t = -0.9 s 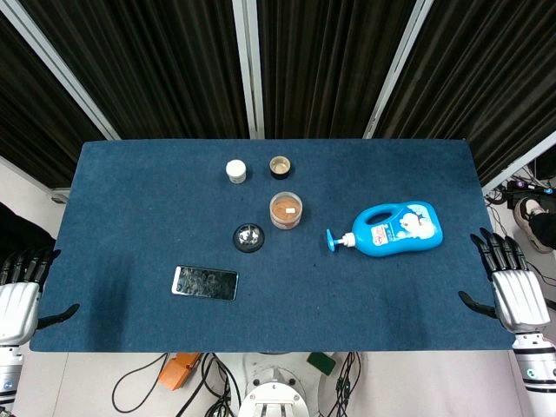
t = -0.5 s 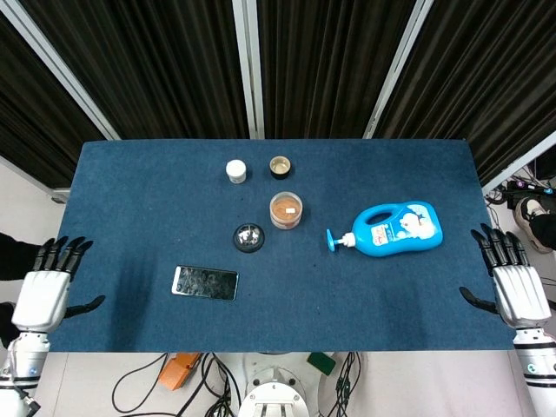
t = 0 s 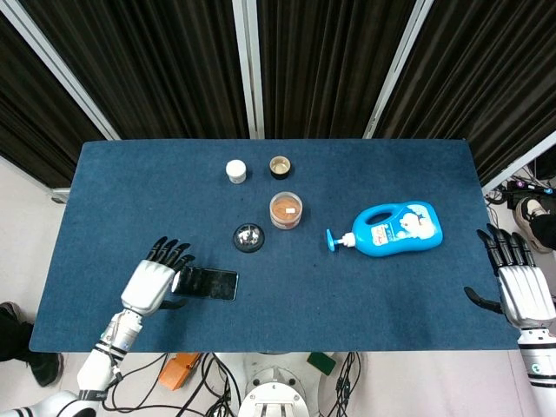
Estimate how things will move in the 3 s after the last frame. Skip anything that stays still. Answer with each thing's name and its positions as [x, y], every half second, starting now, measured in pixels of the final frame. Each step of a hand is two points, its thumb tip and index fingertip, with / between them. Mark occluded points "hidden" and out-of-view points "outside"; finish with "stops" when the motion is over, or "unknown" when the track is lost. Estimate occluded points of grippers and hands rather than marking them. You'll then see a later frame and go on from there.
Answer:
teal smartphone with black screen: [205, 283] [205, 283] [205, 283] [206, 281] [202, 279] [202, 273] [204, 265]
left robot hand: [184, 303]/[194, 257] [200, 305]/[206, 265] [204, 301]/[207, 265] [201, 295]/[207, 263] [196, 291]/[205, 263] [195, 281]/[206, 255] [198, 271]/[209, 242]

